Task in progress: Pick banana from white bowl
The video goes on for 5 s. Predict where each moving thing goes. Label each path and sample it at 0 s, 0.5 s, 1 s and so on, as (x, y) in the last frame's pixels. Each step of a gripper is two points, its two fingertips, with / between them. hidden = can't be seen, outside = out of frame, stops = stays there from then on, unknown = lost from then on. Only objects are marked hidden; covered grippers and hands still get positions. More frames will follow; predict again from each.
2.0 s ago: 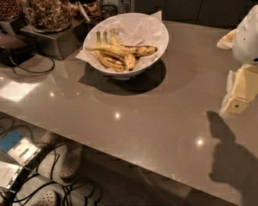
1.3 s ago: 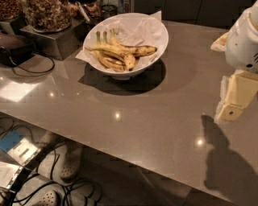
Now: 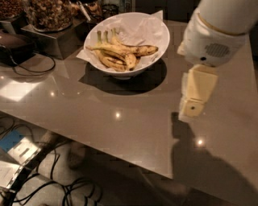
robot gripper: (185, 120)/(179, 52) (164, 108)/(160, 49) (150, 101)/(149, 46) (129, 91)/(135, 41) (116, 82)/(132, 37) (110, 74)/(134, 35) (107, 60)/(140, 33) (108, 59)/(141, 36) (108, 60)/(142, 37) (110, 60)/(144, 39) (111, 61)/(145, 39)

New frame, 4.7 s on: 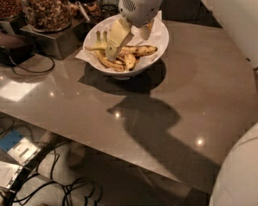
robot gripper: (110, 60)/(145, 39) (112, 61)/(146, 40) (112, 60)/(143, 41) (109, 58)/(140, 41) (108, 58)/(137, 42) (106, 59)/(135, 44) (108, 61)/(134, 47) (112, 62)/(134, 50) (115, 62)/(136, 52) (118, 63)/(137, 54) (118, 65)/(137, 56)

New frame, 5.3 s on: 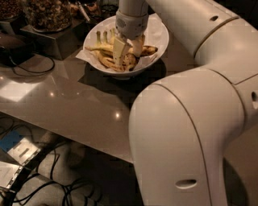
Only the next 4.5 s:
spotted yellow banana: (116, 53) (116, 53) (116, 53) (116, 53) (115, 55) (114, 56) (114, 55) (119, 59) (121, 63) (123, 65)
robot gripper: (118, 66)/(137, 57) (123, 64)/(135, 58) (124, 64)/(135, 58) (124, 62)/(134, 57) (123, 59)/(133, 54) (123, 56)/(133, 51) (123, 54)/(132, 48) (129, 57)/(138, 50) (131, 60)/(140, 52) (132, 62)/(141, 54)

